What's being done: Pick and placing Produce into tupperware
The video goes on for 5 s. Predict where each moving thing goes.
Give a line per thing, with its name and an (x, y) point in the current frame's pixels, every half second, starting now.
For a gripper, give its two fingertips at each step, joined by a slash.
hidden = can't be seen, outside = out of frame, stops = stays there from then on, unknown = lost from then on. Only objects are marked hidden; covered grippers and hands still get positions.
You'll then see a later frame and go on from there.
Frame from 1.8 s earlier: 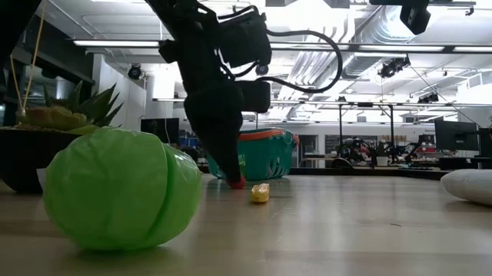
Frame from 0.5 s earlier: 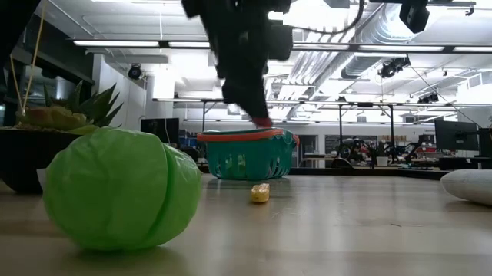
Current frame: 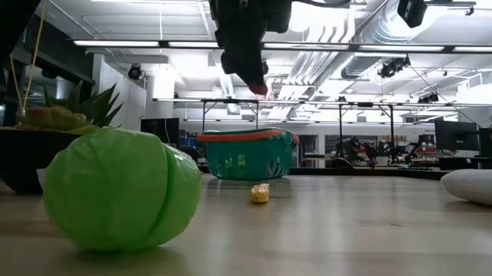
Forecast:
red toy strawberry: (258, 87) (254, 84) (251, 81) (242, 85) (243, 109) hidden hidden hidden hidden hidden hidden
robot's left gripper: (261, 71)/(262, 65) (262, 56)/(264, 49) (256, 51)/(258, 46) (241, 74)/(244, 72) (240, 95)/(243, 93) (246, 122)/(248, 121) (252, 122)/(255, 121) (254, 121)/(257, 120) (249, 132)/(252, 131) (250, 134)/(254, 132) (251, 126)/(255, 124)
robot's right gripper: outside outside outside outside outside (351, 7)/(351, 7) stops

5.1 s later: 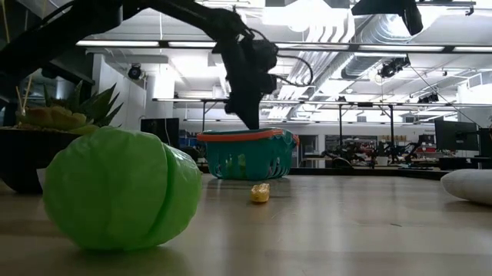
robot's left gripper: (253, 120)/(255, 118) (240, 94)/(240, 93) (233, 46)/(233, 46) outside outside outside outside outside outside outside outside
robot's right gripper: (351, 11)/(351, 11) (351, 9)/(351, 9) (351, 7)/(351, 7) (350, 5)/(350, 5) (350, 5)/(350, 5) (350, 5)/(350, 5) (353, 4)/(353, 4) outside outside outside (357, 5)/(357, 5)

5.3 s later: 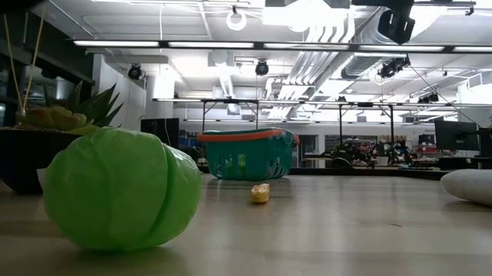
green toy cabbage: (121, 189) (121, 189) (121, 189) (121, 189) (121, 189) (121, 189) (121, 189) (104, 193) (103, 193) (113, 190) (112, 190)
robot's left gripper: outside outside outside (186, 21)/outside (196, 59)/outside (207, 93)/(99, 9) (207, 118)/(89, 43) (177, 150)/outside (192, 144)/outside (197, 144)/(10, 80) (194, 148)/(21, 94)

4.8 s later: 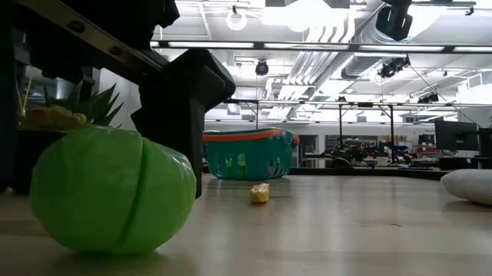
green toy cabbage: (113, 190) (111, 191) (110, 191) (120, 181) (181, 131) (264, 88) (285, 68) (278, 80) (255, 101) (244, 111) (247, 118)
robot's left gripper: (197, 149)/(9, 91) (185, 145)/(55, 105) (182, 143)/(67, 108) (183, 143)/(76, 109) (246, 90)/(196, 42) (281, 68)/(273, 35) (293, 54)/(299, 31) (282, 67)/(291, 56) (255, 90)/(262, 86) (240, 101)/(249, 97) (247, 109)/(255, 105)

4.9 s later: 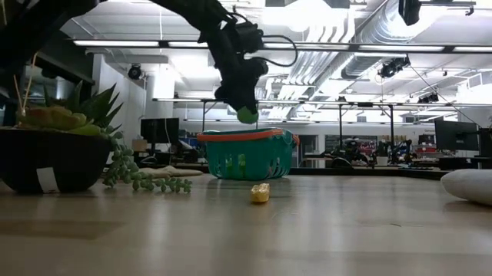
green toy cabbage: (248, 114) (246, 131) (245, 143) hidden hidden hidden hidden hidden hidden hidden hidden
robot's left gripper: (246, 104)/(254, 99) (243, 127)/(250, 124) (248, 127)/(256, 122) (246, 124)/(255, 114) (237, 83)/(242, 70) (226, 27)/(229, 8) (184, 0)/outside (177, 10)/outside (186, 58)/(216, 21) (183, 60)/(213, 33) (206, 56)/(237, 33)

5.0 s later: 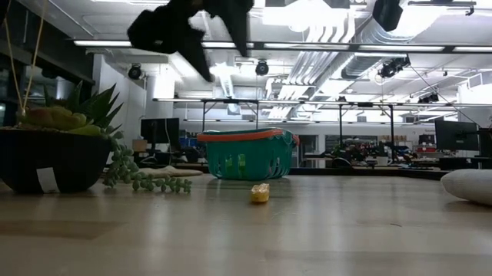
robot's left gripper: (206, 56)/(237, 33) (216, 52)/(255, 31) (257, 53)/(302, 28) (270, 53)/(316, 25) (267, 26)/(316, 0) (219, 58)/(264, 46) (225, 86)/(270, 77) (230, 88)/(274, 79) (234, 88)/(278, 78) (235, 142)/(283, 137) (240, 151)/(288, 146)

